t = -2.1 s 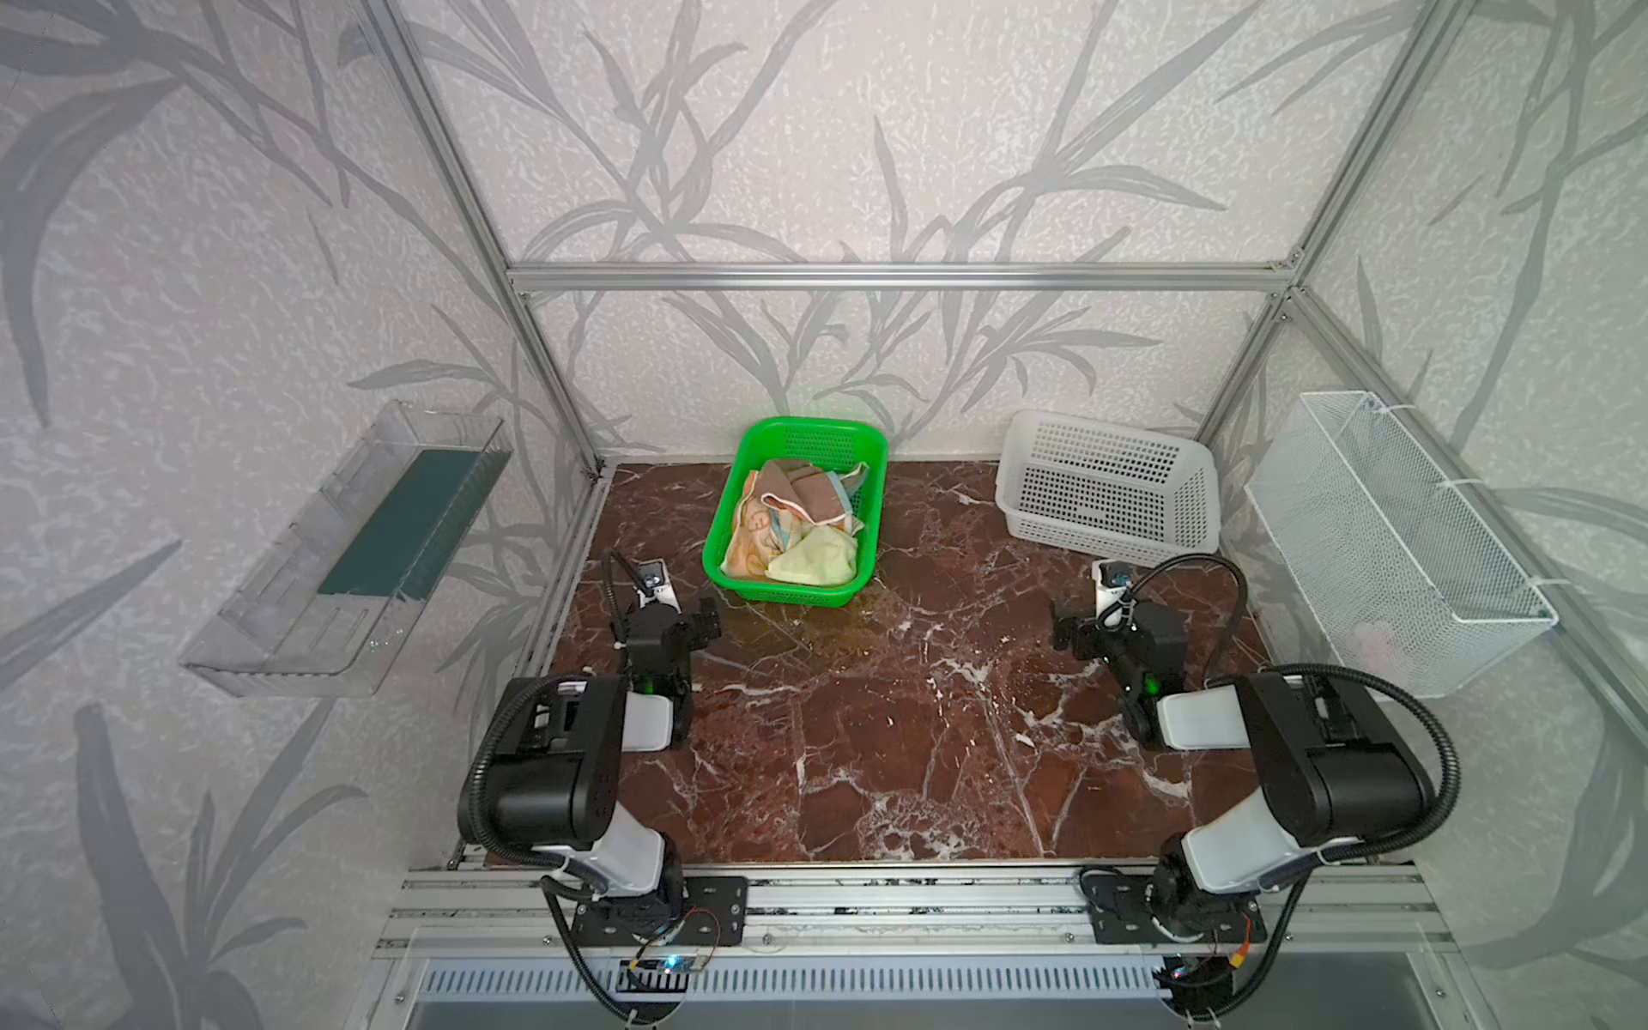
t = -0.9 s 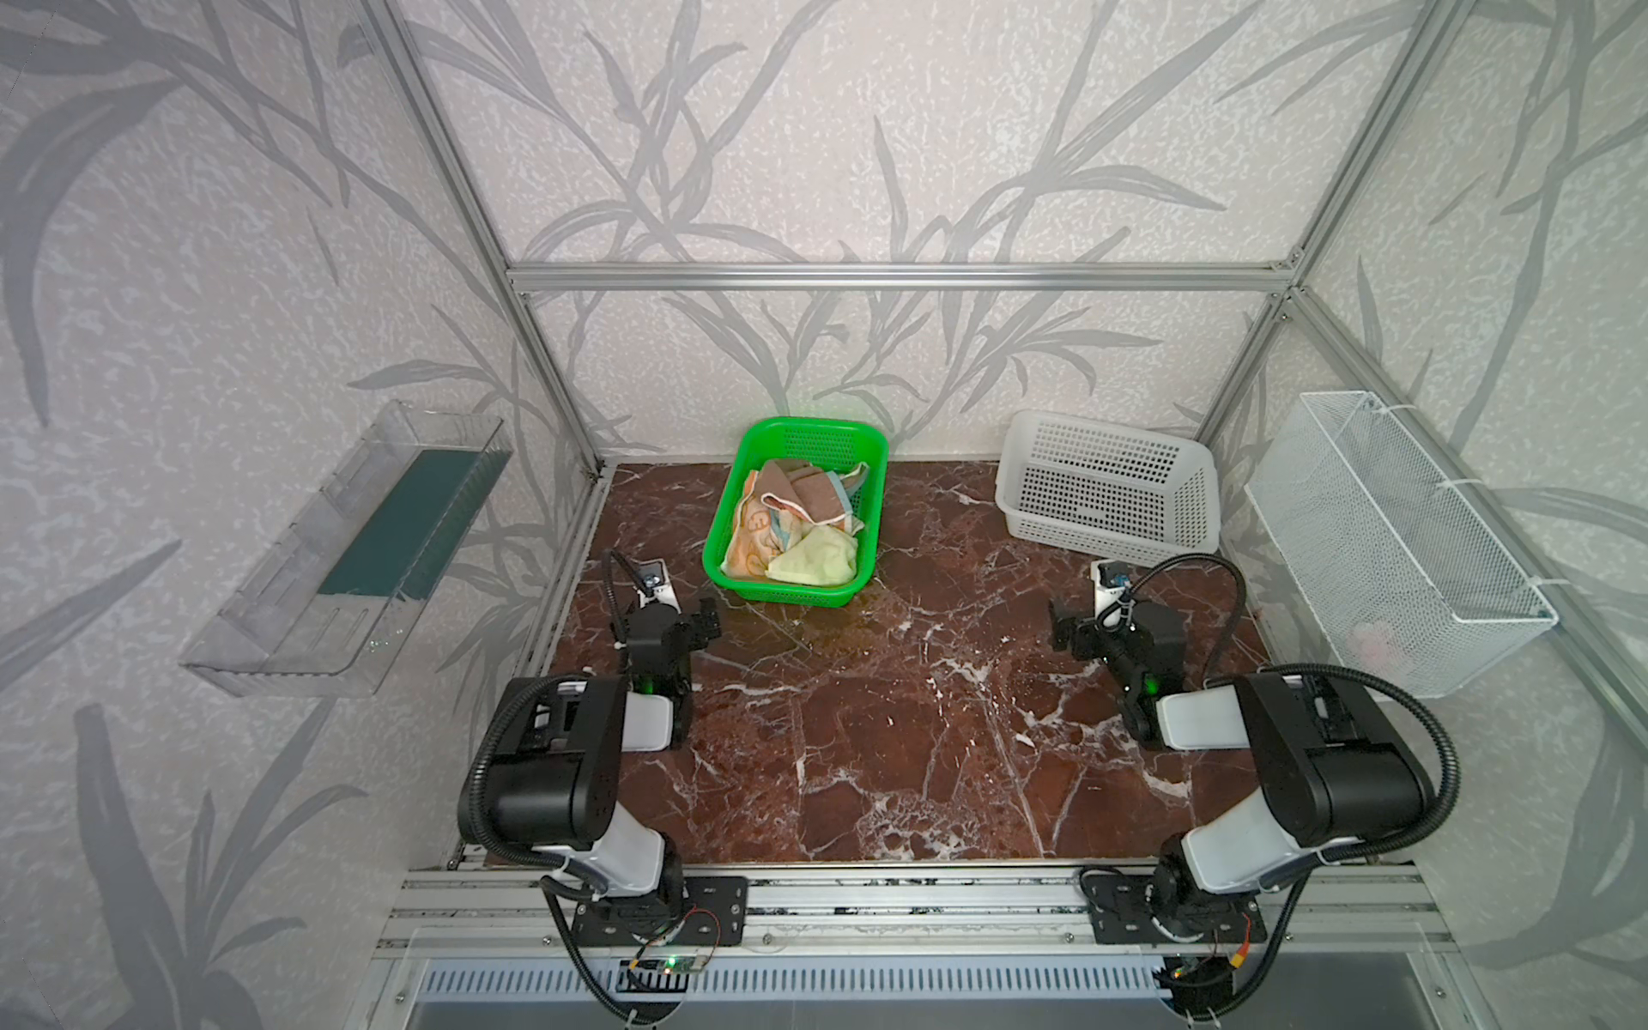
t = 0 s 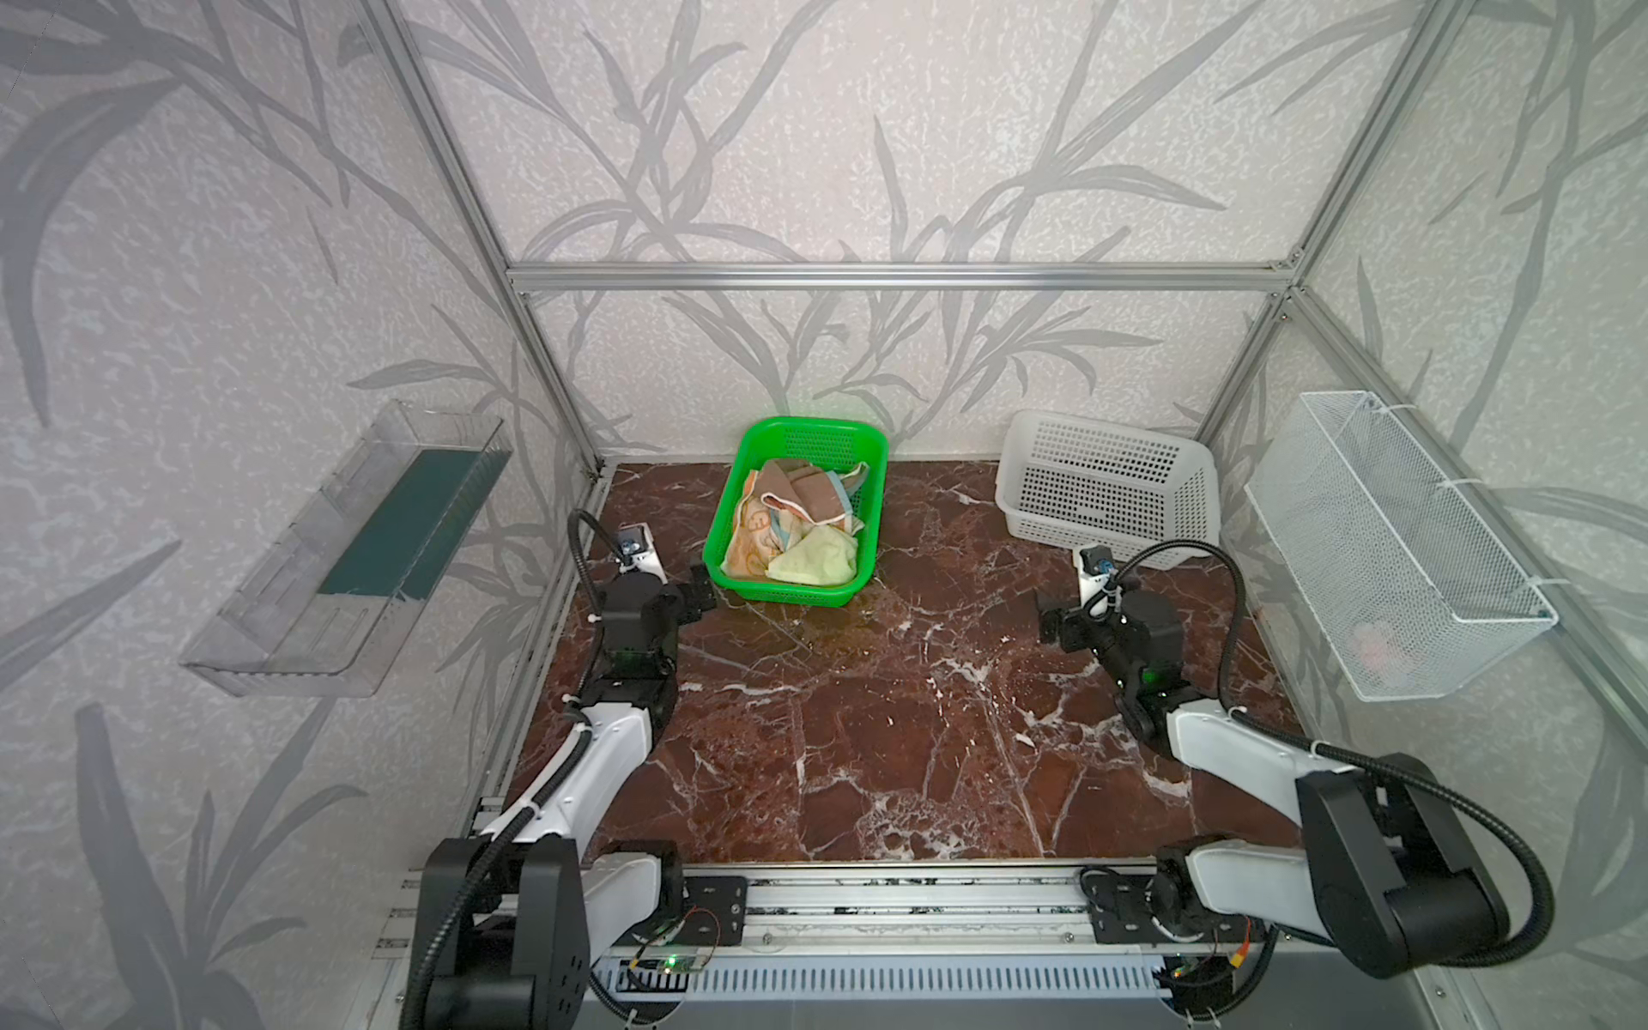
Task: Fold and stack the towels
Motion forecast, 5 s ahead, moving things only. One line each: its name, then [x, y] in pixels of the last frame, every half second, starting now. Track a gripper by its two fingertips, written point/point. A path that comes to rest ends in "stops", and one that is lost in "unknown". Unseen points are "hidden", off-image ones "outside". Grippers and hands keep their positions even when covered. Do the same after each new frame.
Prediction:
orange bear-print towel: [806, 497] [806, 497] [806, 497] [807, 497] [820, 496] [864, 508] [907, 576] [950, 644] [954, 655] stops
green plastic basket: [798, 510] [798, 510] [798, 510] [799, 510] [800, 510] [798, 510] [798, 510] [798, 510] [787, 509] [776, 507] [720, 500]
pale yellow towel: [809, 548] [809, 548] [809, 548] [809, 548] [809, 547] [807, 539] [799, 533] [791, 526] [780, 520] [768, 515] [715, 510]
peach patterned towel: [752, 530] [752, 530] [752, 530] [752, 530] [752, 530] hidden hidden [752, 530] [741, 526] [730, 520] [673, 518]
robot's left gripper: [633, 567]/[698, 555] [721, 529]/[778, 518] [760, 500]/[805, 490] [788, 488]/[789, 488] [814, 471]/[814, 471] [908, 471]/[908, 471] [997, 547]/[997, 547] [999, 577]/[1026, 591] [935, 537]/[972, 540] [896, 523]/[936, 522] [832, 500]/[872, 497]
robot's right gripper: [1038, 590]/[1099, 574] [1004, 579]/[1062, 568] [984, 604]/[1040, 592] [968, 611]/[1022, 597] [954, 608]/[1007, 592] [953, 605]/[1005, 585] [950, 588]/[1000, 559] [1009, 608]/[1011, 608] [1025, 623]/[1028, 622] [1017, 630]/[1018, 629] [990, 631]/[992, 630]

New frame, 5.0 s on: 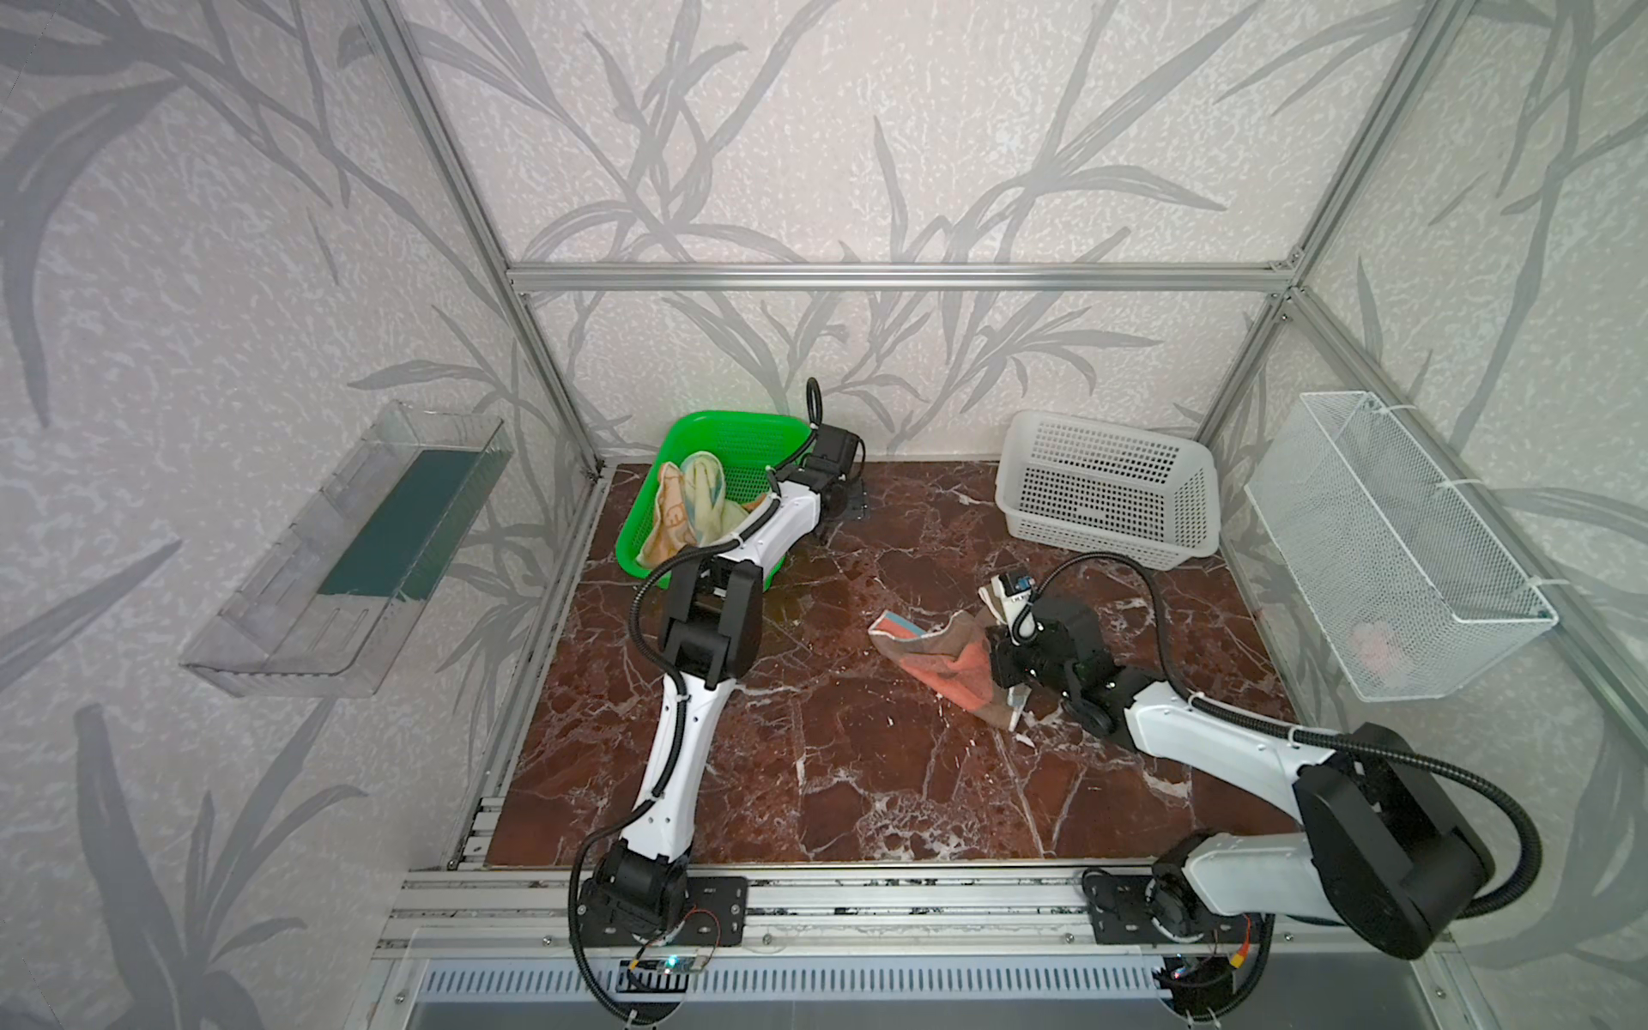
orange bear-print towel: [953, 664] [914, 646] [902, 657] [891, 667] [888, 669] [887, 668] [886, 667] [894, 662] [906, 659] stops
robot's left gripper: [830, 499]/[870, 496] [848, 524]/[887, 524] [846, 505]/[884, 508] [827, 523]/[868, 526] [825, 549]/[868, 555] [826, 552]/[869, 561] [831, 556]/[873, 566] [829, 598]/[866, 612] [894, 632]/[925, 657] [935, 634]/[957, 658] [948, 645]/[948, 645]
robot's right gripper: [988, 631]/[990, 630] [930, 608]/[932, 607] [904, 620]/[906, 618] [896, 643]/[900, 638] [947, 572]/[960, 567] [918, 659]/[934, 638] [913, 671]/[938, 640] [899, 604]/[914, 597] [903, 605]/[919, 599] stops

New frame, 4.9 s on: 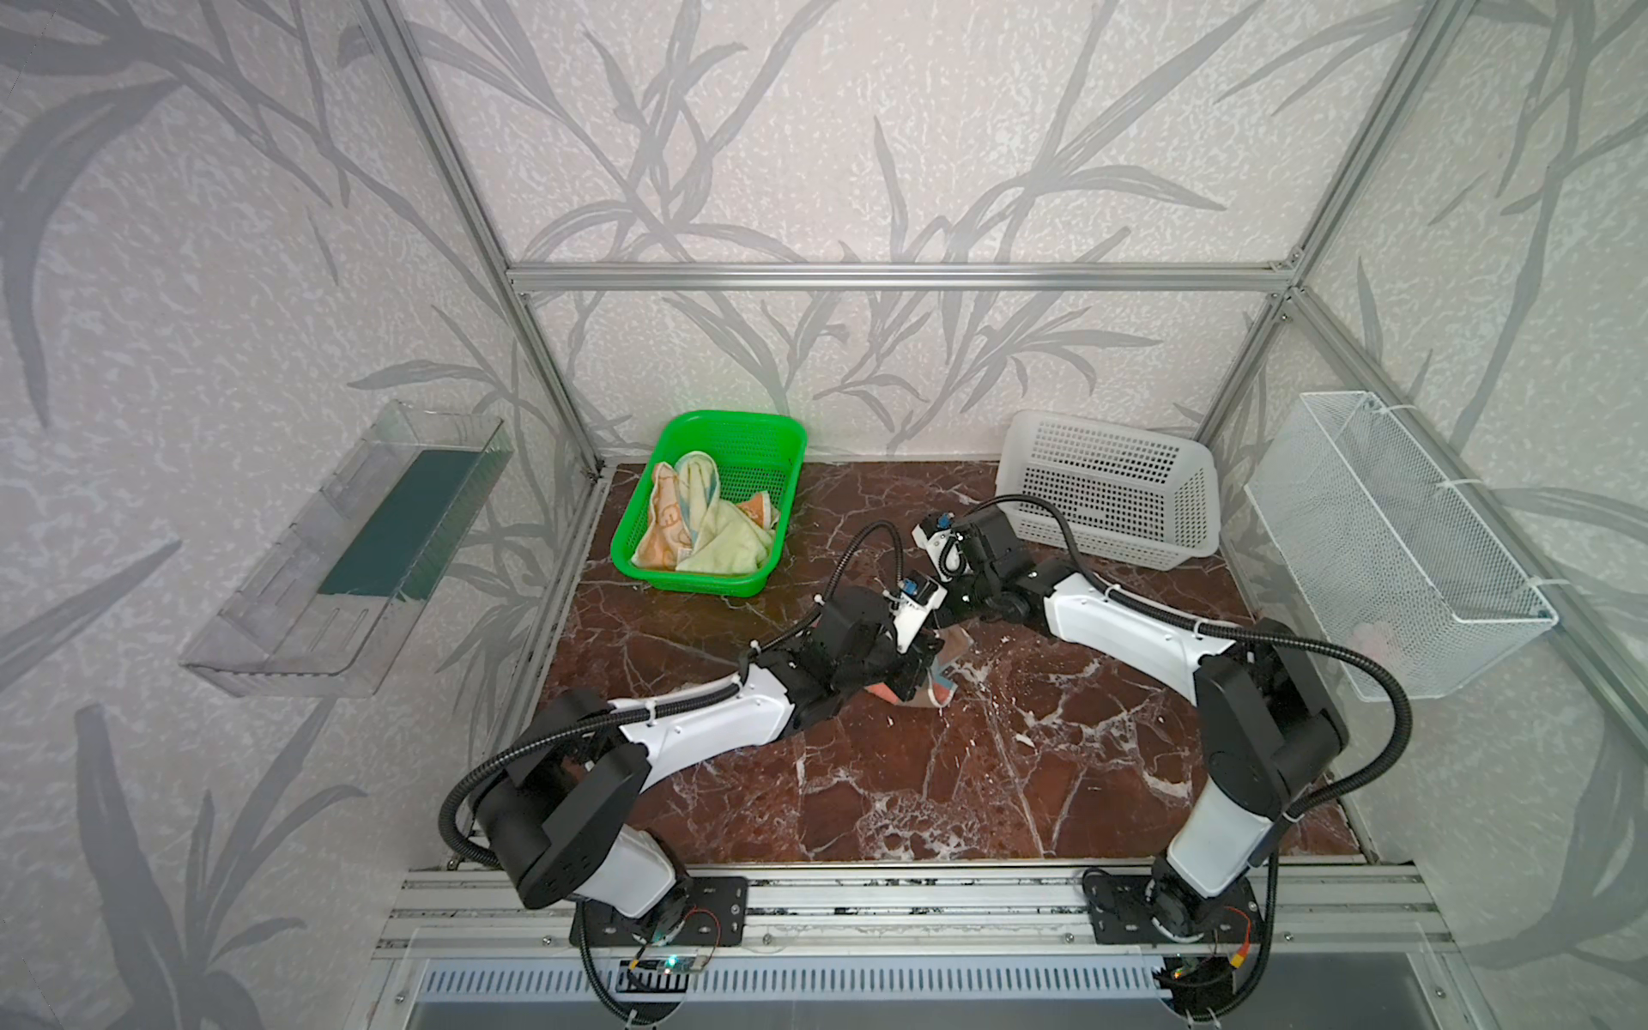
orange bear-print towel: [914, 659] [909, 655] [904, 651] [925, 612] [928, 635] [911, 615] [898, 608] [886, 605] [915, 579] [930, 603] [931, 628]
robot's left gripper: [948, 650]/[948, 650] [901, 598]/[901, 598] [845, 594]/[845, 594] [860, 570]/[860, 570] [911, 586]/[911, 586] [900, 521]/[900, 521] [884, 528]/[884, 528] [874, 535]/[874, 535] [858, 534]/[858, 534] [844, 566]/[844, 566] [838, 604]/[838, 604]
robot's right gripper: [904, 605]/[924, 598] [935, 576]/[977, 561] [944, 586]/[992, 555] [976, 536]/[1032, 518] [911, 549]/[959, 525] [946, 580]/[985, 557] [903, 636]/[929, 617] [915, 585]/[919, 582] [963, 529]/[964, 528] [933, 561]/[933, 560] [935, 589]/[943, 579]

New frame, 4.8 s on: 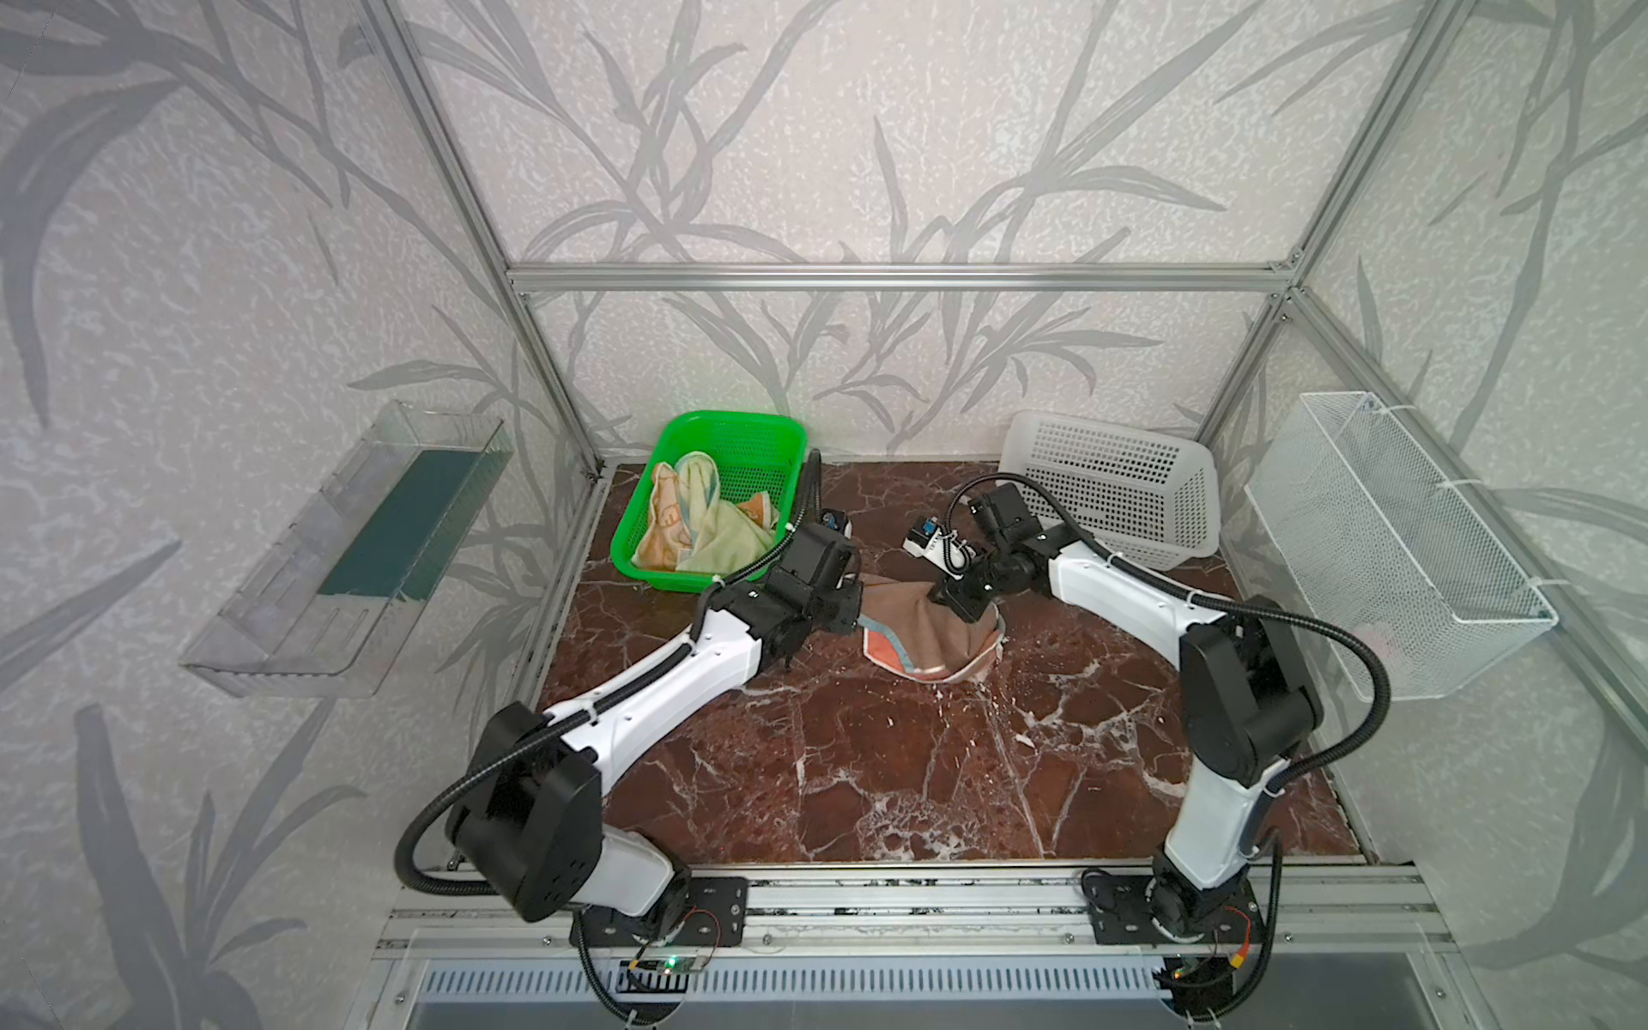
robot's right gripper: [931, 597]/[933, 593] [947, 588]/[964, 570] [928, 623]/[949, 597] [904, 659]/[929, 630] [932, 630]/[937, 625] [974, 583]/[986, 578] [979, 583]/[1002, 567] [964, 613]/[969, 582] [967, 627]/[968, 601] [967, 618]/[968, 598] [962, 612]/[962, 605]

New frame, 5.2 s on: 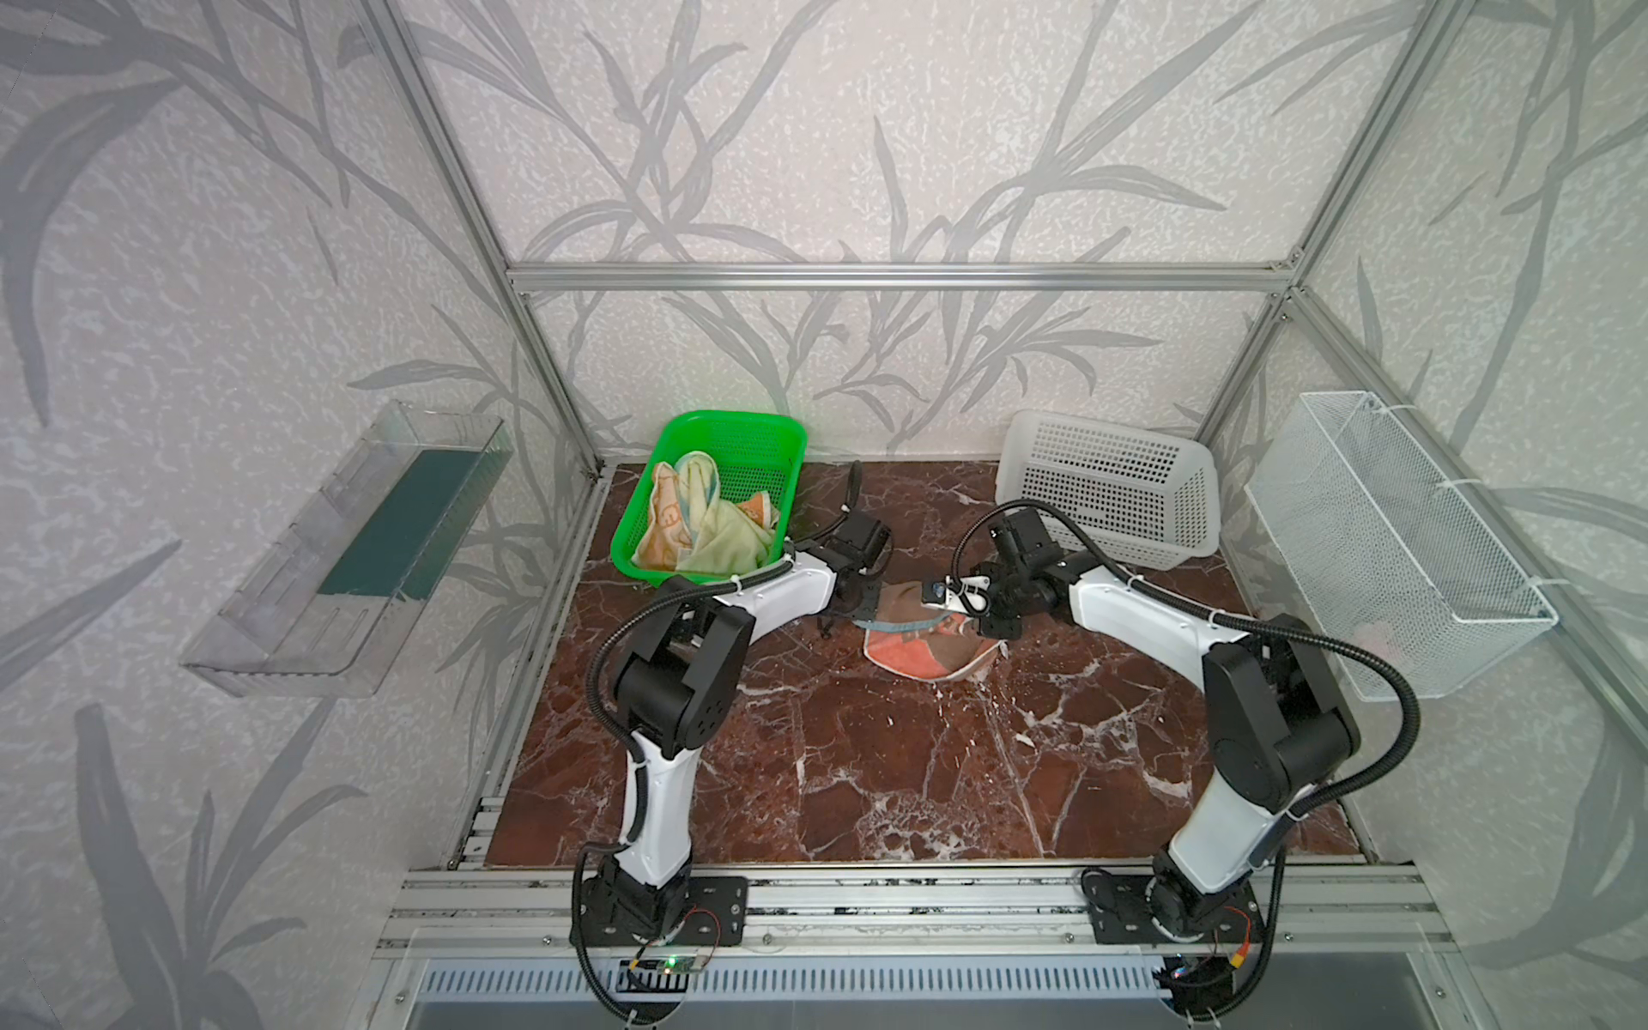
orange bear-print towel: [932, 628] [935, 628] [938, 625] [942, 623] [945, 623] [945, 623] [945, 623] [945, 623] [945, 623] [932, 595] [925, 555]
robot's left gripper: [860, 600]/[860, 600] [841, 583]/[869, 594] [846, 568]/[870, 589] [862, 563]/[885, 592] [878, 609]/[891, 644] [896, 631]/[905, 665] [897, 635]/[903, 654] [898, 634]/[903, 646] [895, 630]/[895, 630] [860, 512]/[860, 512] [826, 461]/[826, 461]
robot's right gripper: [963, 611]/[963, 609] [976, 608]/[976, 607] [978, 584]/[978, 583] [972, 560]/[973, 558] [976, 557]/[977, 556] [975, 559]/[976, 558] [977, 557]/[978, 556] [980, 555]/[981, 554] [982, 555]/[982, 554] [987, 525]/[988, 524] [1007, 456]/[1008, 455]

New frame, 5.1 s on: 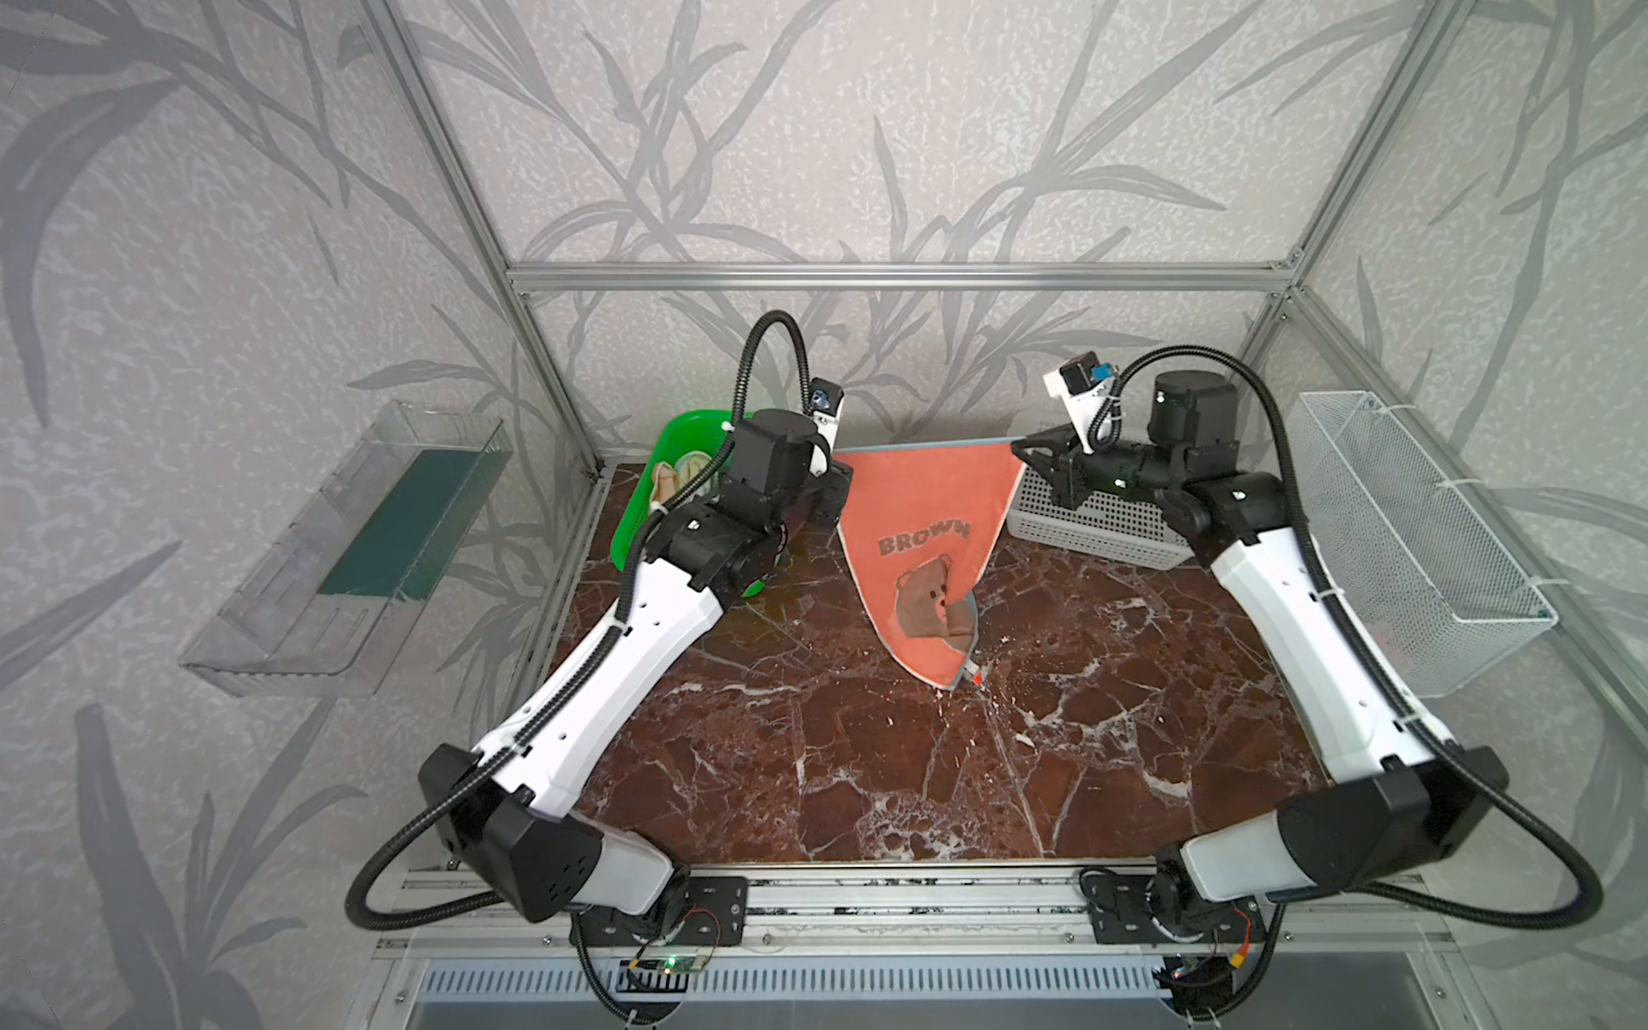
orange bear-print towel: [924, 546] [939, 571] [931, 621] [923, 606] [919, 574] [924, 564] [923, 575] [923, 624] [918, 649] [912, 616] [912, 610]
robot's left gripper: [823, 460]/[823, 460] [789, 489]/[789, 489] [788, 515]/[788, 515] [813, 468]/[813, 468] [841, 441]/[841, 441] [835, 441]/[835, 441] [794, 476]/[794, 476] [770, 543]/[770, 543] [783, 518]/[783, 518] [812, 488]/[812, 488] [839, 471]/[839, 471]
robot's right gripper: [1017, 444]/[1018, 443] [1052, 482]/[1053, 481] [1058, 503]/[1058, 501] [1025, 469]/[1026, 468] [1006, 458]/[1007, 458] [1014, 445]/[1015, 444] [1032, 463]/[1033, 461] [1059, 517]/[1060, 515] [1040, 496]/[1040, 495] [996, 474]/[996, 473] [973, 483]/[974, 482]

